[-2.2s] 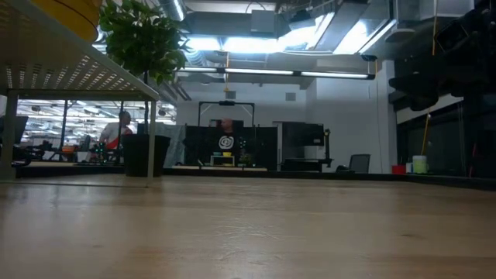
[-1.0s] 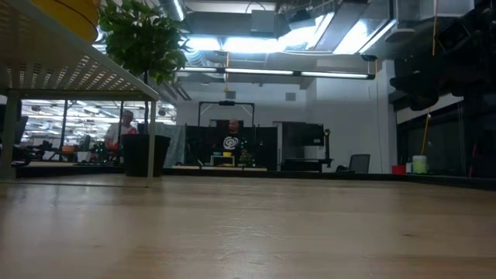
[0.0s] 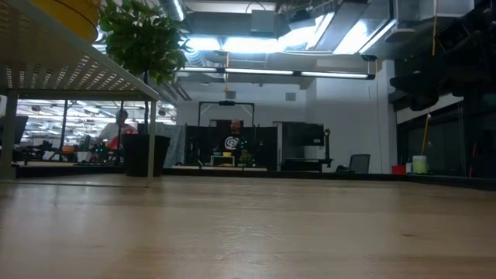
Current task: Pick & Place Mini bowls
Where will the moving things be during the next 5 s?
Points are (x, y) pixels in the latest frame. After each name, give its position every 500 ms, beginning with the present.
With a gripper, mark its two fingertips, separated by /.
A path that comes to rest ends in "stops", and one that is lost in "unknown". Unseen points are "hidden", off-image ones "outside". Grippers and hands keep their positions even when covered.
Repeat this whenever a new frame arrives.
left gripper: outside (138, 28)/(133, 6) (143, 37)/(138, 19) (138, 50)/(131, 34) outside outside outside outside outside outside outside

